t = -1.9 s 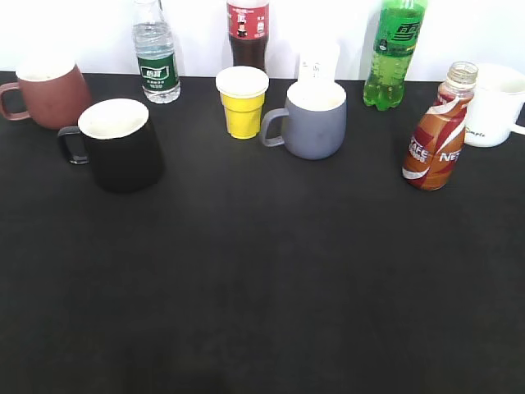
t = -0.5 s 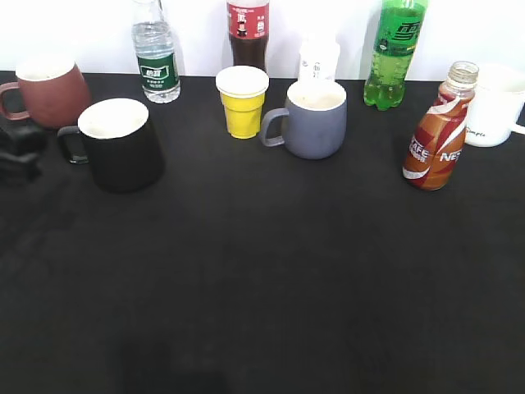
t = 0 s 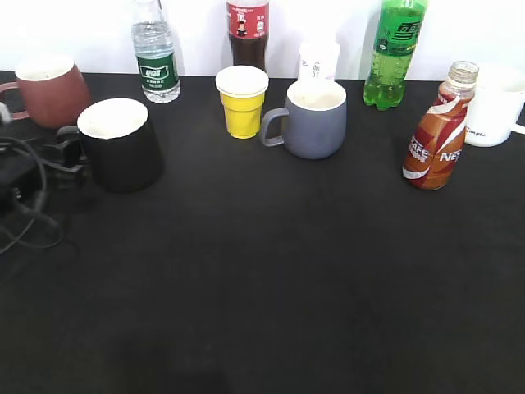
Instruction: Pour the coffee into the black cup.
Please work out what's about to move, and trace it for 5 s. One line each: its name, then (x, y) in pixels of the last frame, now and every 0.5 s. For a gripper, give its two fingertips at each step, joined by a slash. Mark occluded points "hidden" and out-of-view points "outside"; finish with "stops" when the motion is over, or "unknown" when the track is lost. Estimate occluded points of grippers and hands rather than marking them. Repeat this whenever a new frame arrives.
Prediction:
black mug: (120, 145) (126, 141) (140, 143) (162, 154) (173, 163) (174, 167) (235, 167) (343, 166) (360, 149) (373, 157) (383, 172)
Nescafe coffee bottle: (439, 131) (439, 131) (439, 131) (439, 131) (440, 130) (442, 125) (453, 90) (472, 30) (470, 30) (468, 31) (466, 38)
robot's left gripper: (47, 144)/(77, 145) (83, 128)/(87, 128) (147, 117)/(151, 119) (149, 118)/(153, 120) (148, 118)/(153, 120) (148, 122)/(153, 125) (199, 130)/(204, 133) (320, 99)/(327, 103) (331, 78)/(336, 81) (343, 92)/(348, 95) (354, 104)/(359, 107)
robot's right gripper: outside outside outside outside (437, 173)/(484, 168) (405, 149)/(439, 142) (404, 103)/(438, 79) (427, 56)/(461, 0) (429, 58)/outside (427, 53)/outside (432, 50)/outside

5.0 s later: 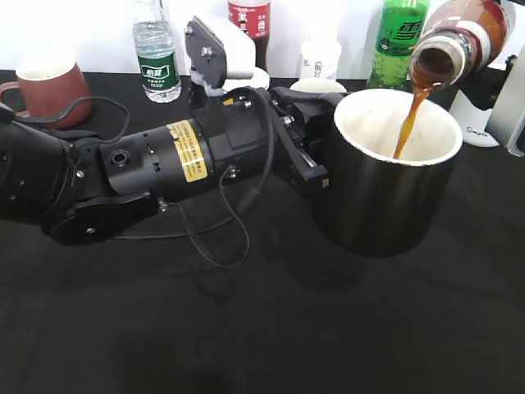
black mug: (383, 172) (382, 176) (381, 180) (380, 181) (378, 171) (290, 149) (175, 123) (151, 121) (154, 127) (157, 131) (157, 131)
Nescafe coffee bottle: (466, 38) (467, 39) (467, 40) (468, 39) (468, 31) (472, 24) (478, 18) (475, 31) (469, 49) (460, 69) (440, 92)
robot's left gripper: (354, 104)/(359, 107) (356, 107)/(361, 111) (355, 111)/(360, 114) (354, 115)/(358, 118) (350, 105)/(354, 108) outside (108, 84)/(112, 85) (130, 95)/(136, 97) (108, 120)/(123, 124) (62, 51)/(81, 57) (71, 32)/(91, 39)
robot's right gripper: (432, 50)/outside (437, 47)/outside (444, 38)/outside (446, 36)/outside (422, 63)/outside (426, 27)/(464, 3) (434, 24)/(473, 4) (435, 23)/(474, 4) (439, 21)/(478, 5) (401, 121)/(434, 109) (385, 143)/(417, 133)

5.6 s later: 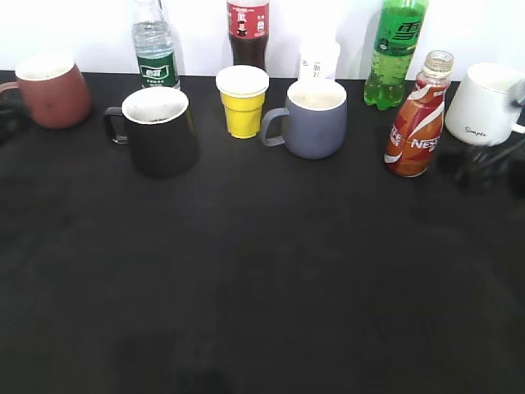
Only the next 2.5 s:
robot's left gripper: outside/(20, 123) outside stops
robot's right gripper: (447, 158)/(496, 153) outside (450, 120)/outside outside stops

